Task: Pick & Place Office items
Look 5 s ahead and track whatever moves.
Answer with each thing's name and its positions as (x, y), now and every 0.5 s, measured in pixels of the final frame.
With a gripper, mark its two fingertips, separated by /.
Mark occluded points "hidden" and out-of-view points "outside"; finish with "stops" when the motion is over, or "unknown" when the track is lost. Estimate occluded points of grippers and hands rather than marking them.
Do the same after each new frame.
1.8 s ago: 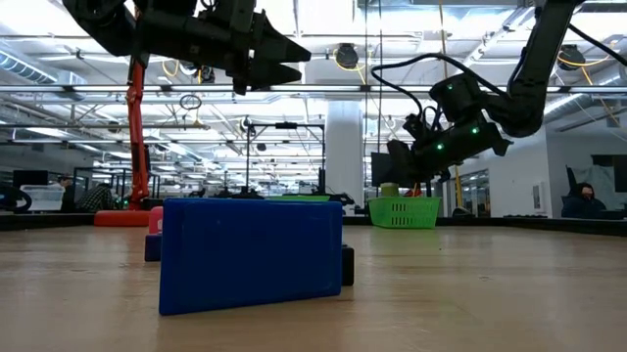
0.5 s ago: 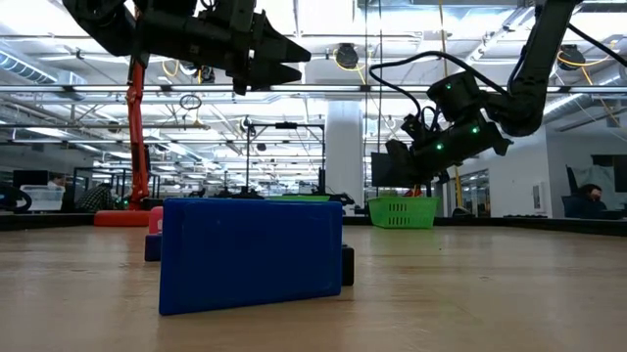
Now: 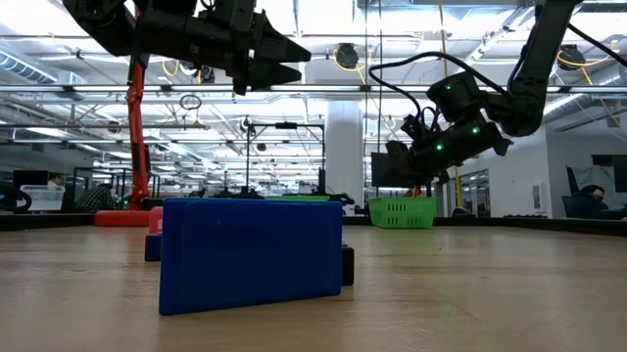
robot's left gripper: (303, 75)/(311, 57) (301, 73)/(308, 54) (256, 53)/(258, 34) (224, 72)/(226, 55) (202, 103)/(205, 90) (193, 118)/(198, 104) (192, 122)/(197, 109) (191, 131)/(196, 117) stops
robot's right gripper: (384, 178)/(387, 178) (379, 133)/(381, 135) (392, 105)/(394, 107) (401, 94)/(403, 97) (401, 94)/(402, 97) (393, 86)/(392, 89) (345, 145)/(348, 149) (325, 200)/(331, 200) (329, 212)/(333, 211) (332, 216)/(335, 215) (332, 216)/(335, 215)

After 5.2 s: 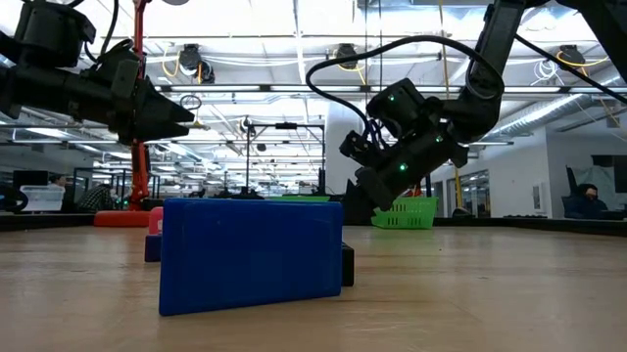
small red box: hidden (309, 202) (322, 187) (336, 172) (352, 168) (368, 176) (379, 175) (397, 172) (412, 173) (416, 181) (414, 184)
robot's right gripper: (332, 216)/(335, 215) (329, 195)/(331, 195) (333, 171)/(336, 174) (349, 155)/(355, 155) (368, 166)/(377, 166) (376, 168)/(385, 170) (383, 170)/(392, 171) (403, 161)/(413, 162) (417, 167)/(428, 169) (422, 176)/(433, 176) (420, 181)/(430, 179)

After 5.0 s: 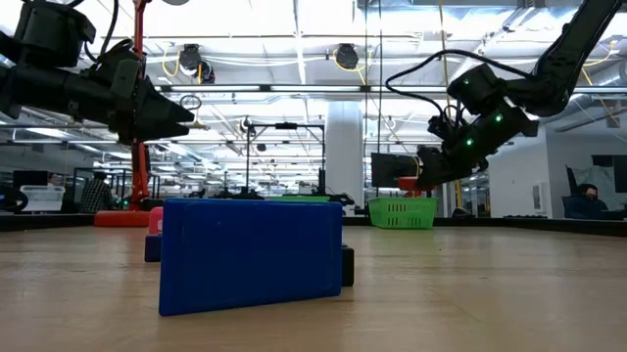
robot's right gripper: (420, 181)/(430, 179) (412, 183)/(423, 181) (413, 183)/(423, 181) (413, 183)/(423, 181) (412, 183)/(424, 181) (410, 180)/(422, 178) (407, 175)/(420, 175) (408, 175)/(420, 175) (407, 175)/(419, 174) (399, 168)/(411, 168) (380, 145)/(390, 150)

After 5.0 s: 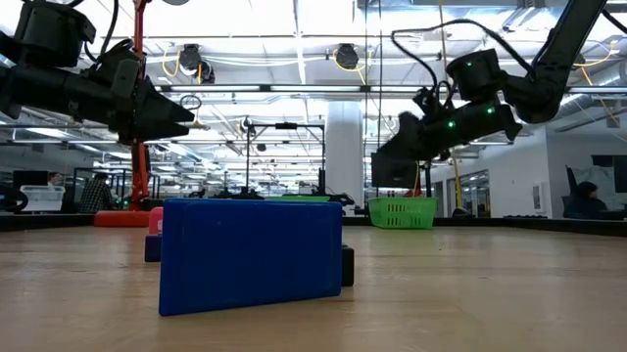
robot's left gripper: (191, 130)/(196, 117) (191, 130)/(195, 117) (191, 130)/(196, 116) (191, 130)/(196, 117) (191, 127)/(197, 109) (192, 127)/(197, 109) (193, 126)/(197, 105) (188, 107)/(178, 75) (219, 98)/(201, 61) (223, 205)/(193, 195) (219, 234)/(202, 241)
robot's right gripper: (380, 145)/(390, 150) (370, 125)/(375, 132) (369, 94)/(363, 110) outside/(381, 15) (464, 19)/(443, 45) (478, 30)/(456, 51) (477, 31)/(457, 51) (470, 37)/(454, 56) (461, 47)/(449, 67) (475, 39)/(456, 63) (481, 40)/(459, 65)

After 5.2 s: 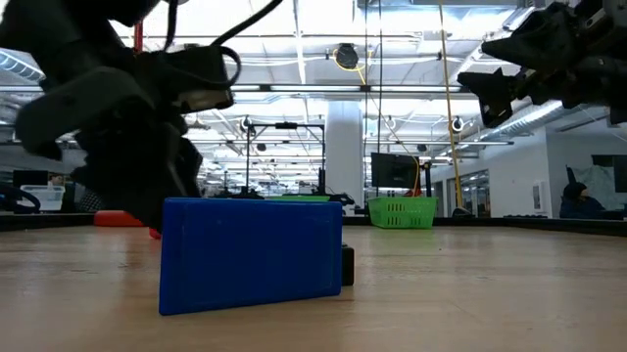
small navy labelled box: hidden hidden (201, 239) (201, 237) (201, 234) (235, 177) (286, 74) (301, 70) (297, 93) (292, 127) (288, 161)
robot's left gripper: (214, 240)/(203, 248) (217, 240)/(206, 248) (211, 245)/(204, 247) (211, 245)/(206, 246) (216, 241)/(213, 241) (240, 202)/(238, 200) (293, 71)/(295, 66) (305, 76)/(309, 73) (296, 96)/(300, 94) (281, 107)/(285, 105) (283, 164)/(288, 163)
robot's right gripper: (479, 46)/(458, 72) (476, 54)/(456, 79) (476, 54)/(456, 79) (476, 56)/(456, 81) (476, 56)/(456, 81) (476, 56)/(456, 81) (476, 56)/(456, 81) (476, 56)/(456, 81) (476, 56)/(456, 81) (470, 61)/(452, 84) (469, 62)/(452, 85)

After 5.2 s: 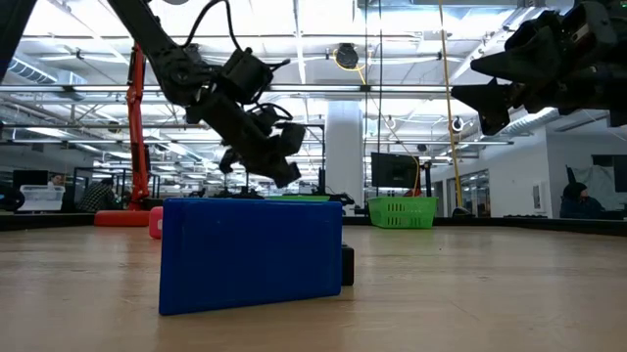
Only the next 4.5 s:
robot's left gripper: (288, 177)/(292, 176) (286, 178)/(293, 177) (294, 164)/(301, 162) (283, 134)/(289, 130) (235, 157)/(238, 154) (175, 196)/(173, 196) (174, 201)/(167, 205) (177, 226)/(165, 235) (174, 234)/(166, 241) (180, 233)/(176, 239)

